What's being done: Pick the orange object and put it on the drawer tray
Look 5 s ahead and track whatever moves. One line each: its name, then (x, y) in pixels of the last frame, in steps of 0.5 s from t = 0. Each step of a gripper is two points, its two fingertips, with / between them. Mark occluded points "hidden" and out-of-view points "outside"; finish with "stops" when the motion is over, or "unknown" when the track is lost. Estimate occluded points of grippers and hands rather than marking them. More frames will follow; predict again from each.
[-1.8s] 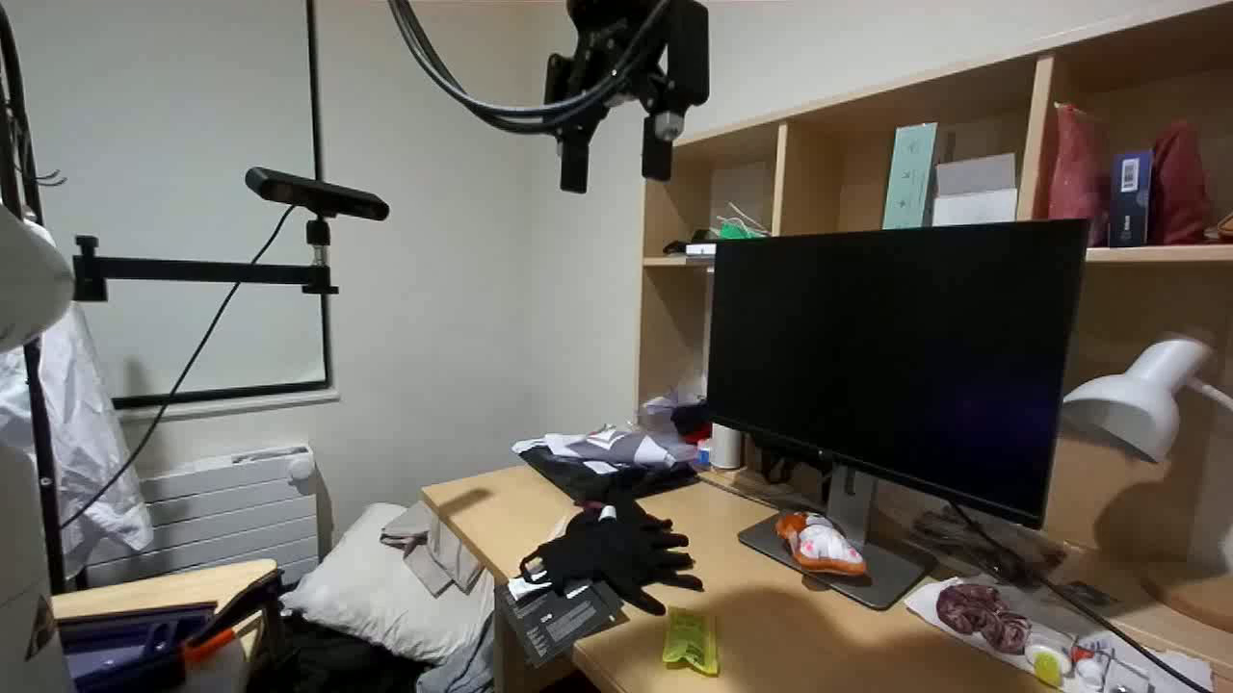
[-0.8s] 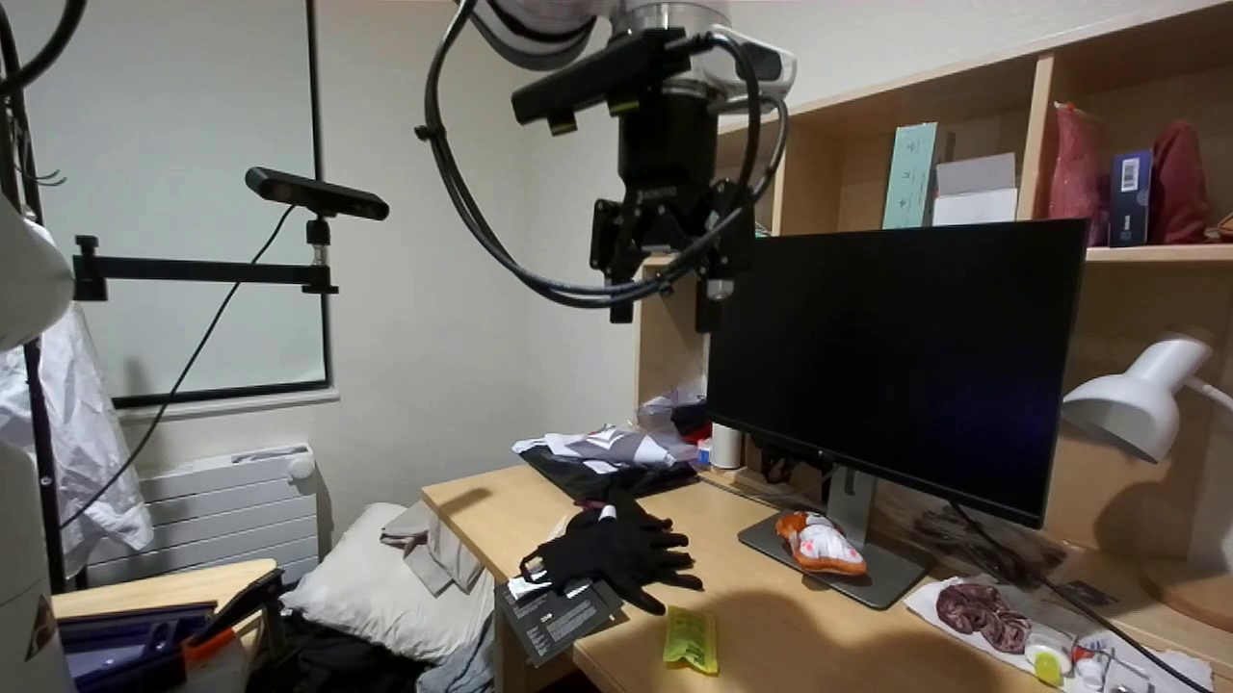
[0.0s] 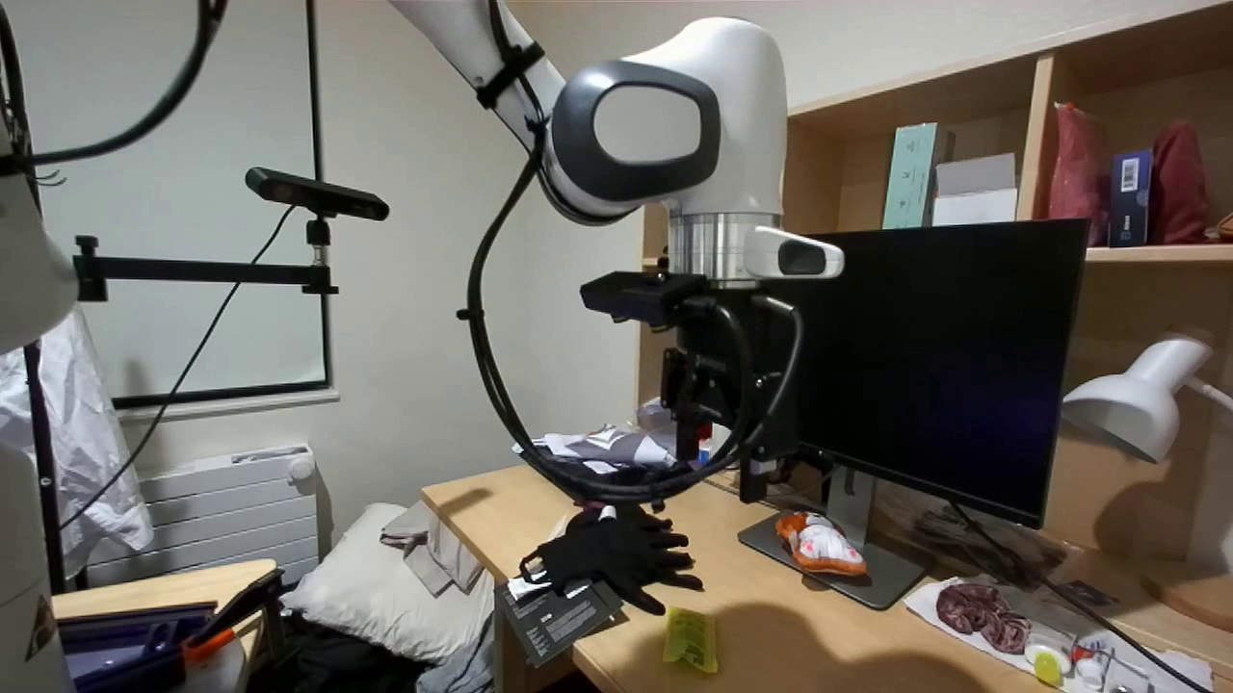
gripper: (750, 499)/(691, 462) (750, 504)/(692, 466) (747, 508)/(720, 463) (788, 556)/(789, 502) (845, 658)/(879, 598) outside outside outside outside outside outside

